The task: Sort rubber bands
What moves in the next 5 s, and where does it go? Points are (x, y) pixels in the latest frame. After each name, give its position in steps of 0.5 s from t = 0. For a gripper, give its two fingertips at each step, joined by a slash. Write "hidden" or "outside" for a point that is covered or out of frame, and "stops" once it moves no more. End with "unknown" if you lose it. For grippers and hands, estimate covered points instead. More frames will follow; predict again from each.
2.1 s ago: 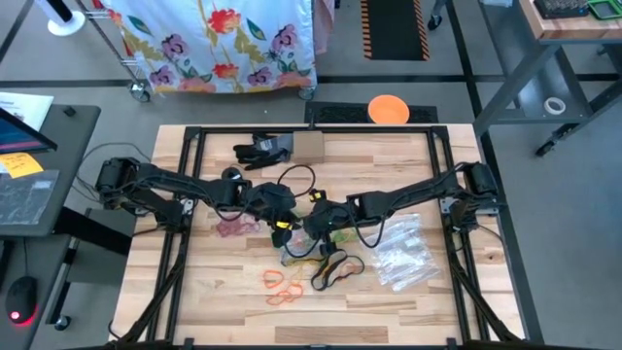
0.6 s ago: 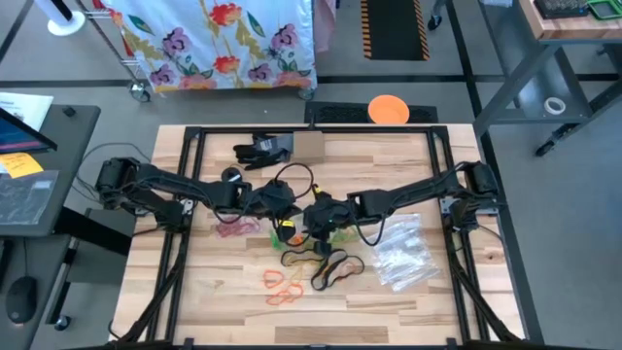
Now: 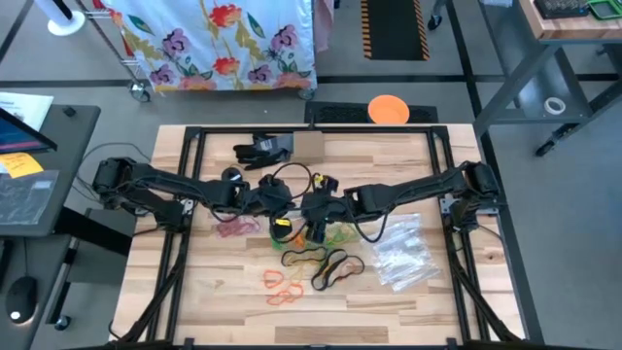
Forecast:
clear zip bag: (296, 219) (297, 215) (299, 209) (300, 205) (300, 205) (302, 207) (311, 187) (328, 153) (353, 166) stops
robot's left gripper: (294, 206)/(294, 206) (295, 208)/(295, 208) (297, 210)/(297, 210) (295, 209)/(295, 209) (295, 204)/(295, 204) (297, 202)/(298, 206) (288, 188)/(291, 200) (298, 201)/(301, 212) (320, 194)/(322, 203) (318, 187)/(320, 196) (315, 187)/(317, 196)
robot's right gripper: (301, 215)/(305, 201) (304, 206)/(310, 194) (307, 208)/(311, 196) (314, 201)/(319, 191) (314, 199)/(315, 198) (312, 206)/(312, 206) (327, 189)/(327, 189) (343, 149)/(343, 149) (365, 159)/(365, 159) (361, 165)/(361, 165) (363, 159)/(363, 159)

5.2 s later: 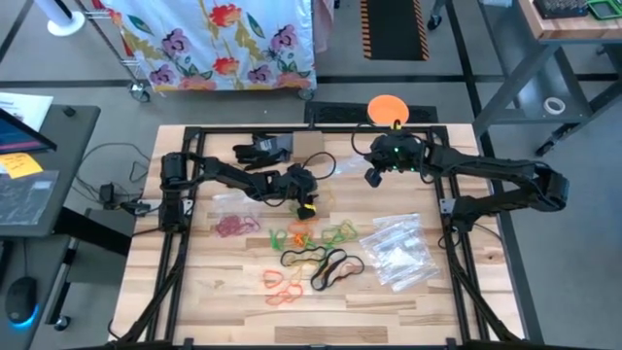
clear zip bag: (349, 166) (347, 169) (343, 175) (338, 179) (333, 183) (328, 188) (327, 192) (326, 197) stops
yellow rubber band: (324, 198) (325, 200) (326, 204) hidden hidden hidden hidden hidden (314, 218) (318, 217) (323, 211)
robot's left gripper: (315, 188)/(317, 197) (320, 198)/(321, 201) (333, 203)/(333, 203) (339, 189)/(339, 189) (333, 170)/(333, 170) (331, 172)/(331, 174) (312, 163)/(316, 173) (314, 193)/(313, 200) (318, 204)/(317, 212) (320, 205)/(320, 205) (325, 200)/(325, 200)
robot's right gripper: (364, 158)/(364, 158) (362, 162)/(362, 162) (364, 166)/(364, 166) (354, 179)/(354, 179) (340, 188)/(340, 188) (342, 183)/(342, 183) (341, 179)/(341, 179) (339, 199)/(339, 199) (338, 199)/(338, 199) (337, 199)/(337, 199) (332, 193)/(332, 193)

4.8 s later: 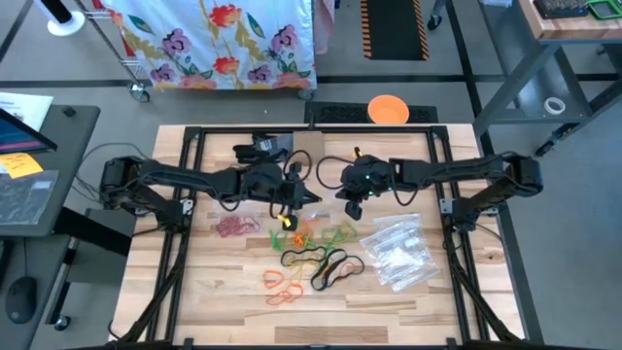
clear zip bag: (323, 199) (320, 197) (320, 197) (321, 194) (322, 194) (320, 191) (324, 185) (328, 202) (325, 194) (325, 189) (330, 178)
yellow rubber band: (320, 214) (328, 207) (325, 199) (325, 196) (325, 195) (325, 189) (328, 181) (331, 196) (330, 190) (329, 185) (334, 177)
robot's left gripper: (321, 200)/(321, 200) (331, 202)/(331, 202) (327, 193)/(327, 193) (325, 189)/(326, 196) (320, 182)/(322, 189) (303, 181)/(306, 189) (305, 198)/(306, 205) (308, 202)/(309, 210) (308, 202)/(309, 210) (307, 201)/(308, 209) (304, 216)/(305, 223)
robot's right gripper: (336, 197)/(336, 197) (332, 193)/(332, 193) (333, 193)/(333, 193) (333, 189)/(333, 189) (334, 191)/(334, 191) (329, 181)/(329, 181) (335, 181)/(335, 181) (336, 195)/(336, 195) (335, 183)/(335, 183) (337, 185)/(337, 185) (343, 176)/(343, 176)

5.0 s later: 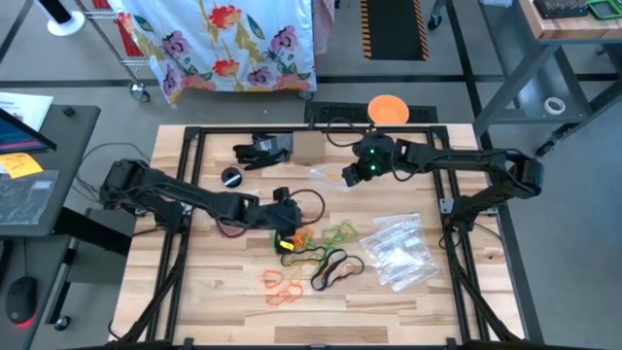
robot's left gripper: (304, 216)/(305, 223) (297, 225)/(297, 232) (296, 234)/(295, 240) (301, 243)/(301, 243) (305, 251)/(305, 251) (317, 249)/(316, 253) (308, 261)/(307, 269) (304, 252)/(304, 259) (303, 264)/(303, 264) (307, 262)/(307, 262) (311, 248)/(310, 250)

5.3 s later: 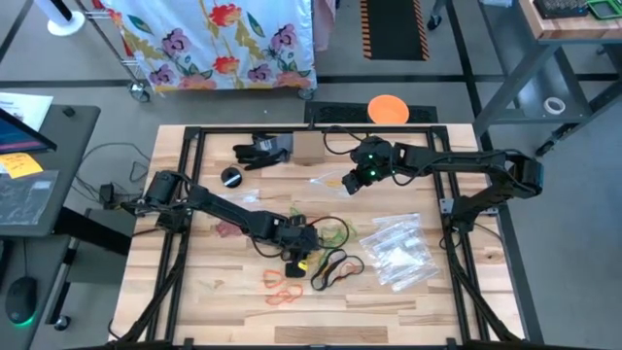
yellow rubber band: (302, 268) hidden hidden hidden hidden hidden (288, 229) (282, 216) (280, 207) (280, 198) (278, 198)
robot's left gripper: (310, 249)/(310, 253) (315, 250)/(315, 259) (307, 249)/(308, 260) (306, 255)/(306, 256) (313, 246)/(313, 246) (284, 200)/(284, 200) (269, 189)/(269, 189) (266, 182)/(266, 183) (277, 186)/(279, 188) (276, 195)/(276, 195) (279, 195)/(281, 201)

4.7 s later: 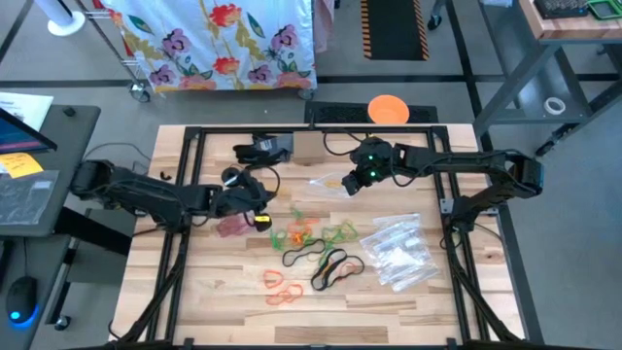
robot's left gripper: (276, 194)/(276, 195) (281, 202)/(284, 209) (287, 211)/(287, 212) (292, 209)/(292, 209) (303, 206)/(303, 206) (315, 181)/(315, 181) (320, 159)/(320, 159) (334, 162)/(334, 162) (336, 172)/(336, 172) (336, 172)/(336, 172) (332, 154)/(332, 154)

